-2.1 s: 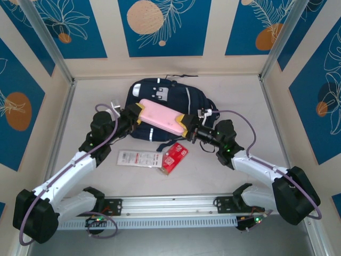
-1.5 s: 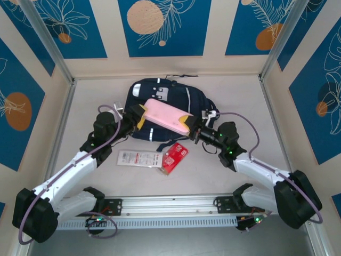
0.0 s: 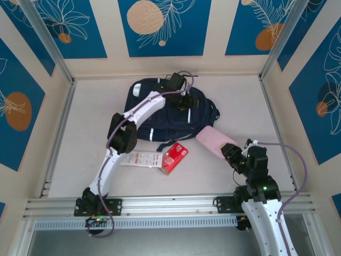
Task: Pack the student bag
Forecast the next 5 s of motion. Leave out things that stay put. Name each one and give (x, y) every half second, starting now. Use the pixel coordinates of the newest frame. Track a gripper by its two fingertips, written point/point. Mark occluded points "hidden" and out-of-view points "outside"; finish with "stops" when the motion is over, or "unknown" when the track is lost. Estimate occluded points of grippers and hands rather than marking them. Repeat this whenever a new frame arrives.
navy blue backpack: (168, 111) (168, 111) (169, 110) (167, 107) (166, 105) (164, 105) (162, 104) (161, 104) (163, 107) (166, 111) (166, 111)
pink pencil case: (216, 142) (215, 144) (215, 139) (214, 132) (205, 117) hidden hidden hidden hidden hidden hidden
robot's left gripper: (188, 108)/(197, 106) (194, 109)/(195, 108) (190, 97)/(190, 97) (179, 86)/(179, 86) (176, 84)/(176, 84) (177, 83)/(177, 83) (174, 80)/(174, 80) (172, 78)/(172, 78) (173, 81)/(173, 80) (175, 90)/(181, 87) (129, 123)/(139, 118)
robot's right gripper: (223, 146)/(225, 149) (220, 147)/(223, 151) (222, 144)/(225, 147) (222, 137)/(225, 140) (212, 119)/(215, 122) (190, 104)/(192, 107) (160, 95)/(165, 101) (172, 99)/(180, 108) (197, 110)/(206, 118) (206, 126)/(215, 132) (171, 146)/(181, 147)

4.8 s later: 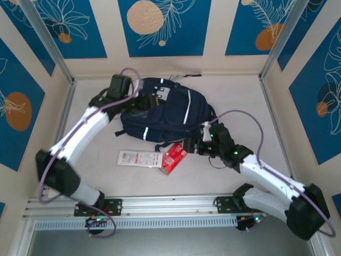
flat white printed package: (140, 159) (140, 159) (140, 159) (140, 159) (139, 159) (139, 159) (139, 158) (138, 157) (137, 155) (136, 154) (159, 147)
red stationery pack: (173, 158) (173, 158) (173, 158) (172, 159) (171, 159) (170, 159) (166, 159) (164, 159) stops
robot's left gripper: (148, 106)/(156, 103) (116, 145)/(124, 137) (116, 154)/(123, 146) (117, 155)/(124, 148) (117, 155)/(124, 149) (117, 155)/(124, 149) (117, 155)/(124, 150) (118, 155)/(125, 150) (118, 155)/(125, 149) (120, 154)/(126, 148) (126, 151)/(135, 144)
robot's right gripper: (184, 143)/(194, 144) (161, 150)/(170, 151) (160, 154)/(170, 156) (158, 155)/(167, 157) (159, 154)/(168, 156) (159, 159)/(169, 161) (155, 159)/(164, 161) (153, 155)/(161, 158) (150, 151)/(155, 153) (147, 150)/(150, 152) (160, 146)/(161, 146)

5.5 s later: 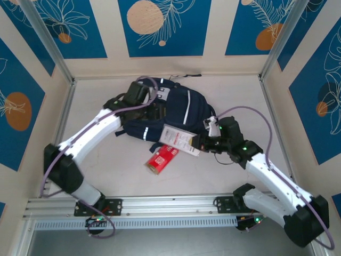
flat white printed package: (181, 140) (203, 138) (220, 135) (222, 134) (224, 133) (202, 123) (182, 125) (161, 122) (155, 122) hidden hidden
robot's left gripper: (151, 114)/(162, 113) (178, 101)/(189, 103) (186, 113)/(195, 114) (192, 114)/(192, 114) (178, 95)/(178, 95) (168, 94)/(168, 94) (166, 92)/(166, 92) (166, 92)/(166, 92) (163, 88)/(163, 88) (163, 88)/(163, 88) (168, 110)/(176, 109)
robot's right gripper: (189, 142)/(190, 142) (220, 140)/(221, 140) (226, 140)/(227, 141) (227, 141)/(228, 141) (229, 137)/(230, 137) (211, 127)/(212, 127) (189, 125)/(190, 125) (165, 118)/(165, 118) (154, 117)/(162, 118) (183, 124)/(193, 126) (202, 131)/(212, 133)

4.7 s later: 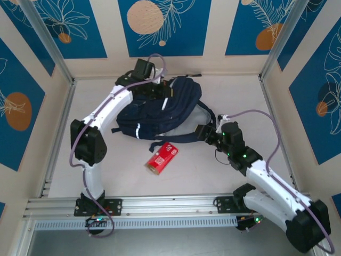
red stationery pack: (162, 158) (162, 158) (162, 158) (161, 162) (160, 166) (160, 167) (160, 167) (161, 165) stops
robot's left gripper: (171, 94)/(171, 94) (156, 115)/(165, 113) (132, 154)/(141, 152) (128, 162)/(138, 159) (133, 164)/(142, 160) (132, 164)/(140, 161) (130, 165)/(139, 163) (130, 167)/(139, 164) (132, 166)/(141, 162) (138, 159)/(146, 156) (138, 155)/(146, 152)
robot's right gripper: (197, 127)/(208, 130) (192, 141)/(199, 140) (166, 150)/(166, 150) (167, 155)/(167, 155) (164, 164)/(167, 163) (164, 153)/(165, 153) (169, 155)/(169, 155) (176, 162)/(176, 162) (177, 169)/(178, 169) (180, 167)/(181, 167) (180, 164)/(180, 164)

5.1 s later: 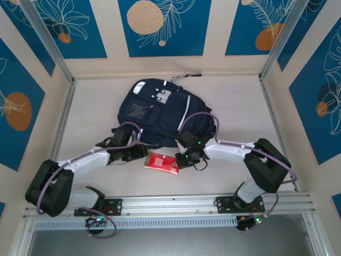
red stationery pack: (162, 163) (162, 162) (162, 162) (161, 157) (161, 149) (163, 141) (163, 139) (163, 139) (178, 139) (202, 151) (208, 150)
robot's left gripper: (138, 155)/(146, 153) (141, 156)/(149, 153) (150, 156)/(155, 154) (155, 153)/(155, 152) (152, 142)/(152, 142) (151, 134)/(151, 134) (152, 133)/(152, 133) (152, 133)/(152, 133) (144, 134)/(150, 130) (166, 112)/(179, 113) (180, 113)/(193, 118)
robot's right gripper: (179, 164)/(180, 164) (179, 165)/(179, 165) (179, 165)/(180, 165) (182, 164)/(183, 164) (187, 139)/(197, 143) (179, 139)/(182, 145) (173, 138)/(174, 140) (172, 137)/(173, 138) (188, 137)/(188, 138) (208, 150)/(208, 150) (213, 149)/(214, 149)

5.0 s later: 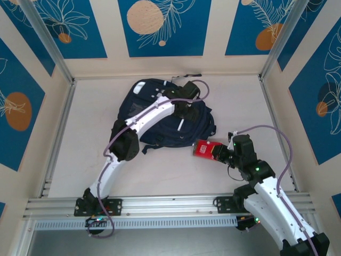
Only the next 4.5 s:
navy blue backpack: (165, 114) (165, 114) (165, 114) (165, 114) (165, 113) (160, 113) (158, 113) (158, 113) (157, 113) (157, 120)
pink pencil case: hidden hidden hidden hidden hidden (164, 113) (164, 113) (164, 114) (164, 116) (164, 124)
red stationery pack: (208, 150) (208, 151) (207, 151) (207, 151) (209, 148) (205, 138) (199, 128) hidden hidden hidden
robot's left gripper: (180, 113)/(193, 118) (182, 114)/(197, 119) (182, 114)/(194, 119) (189, 116)/(189, 116) (180, 103)/(180, 103) (168, 97)/(168, 97) (162, 93)/(162, 93) (163, 95)/(163, 95) (160, 96)/(160, 96) (164, 104)/(164, 104)
robot's right gripper: (213, 149)/(214, 149) (213, 150)/(214, 150) (213, 151)/(214, 151) (213, 151)/(214, 151) (215, 147)/(216, 148) (212, 137)/(212, 137) (198, 123)/(198, 123) (167, 109)/(167, 110) (152, 107)/(159, 114) (188, 118)/(195, 122)

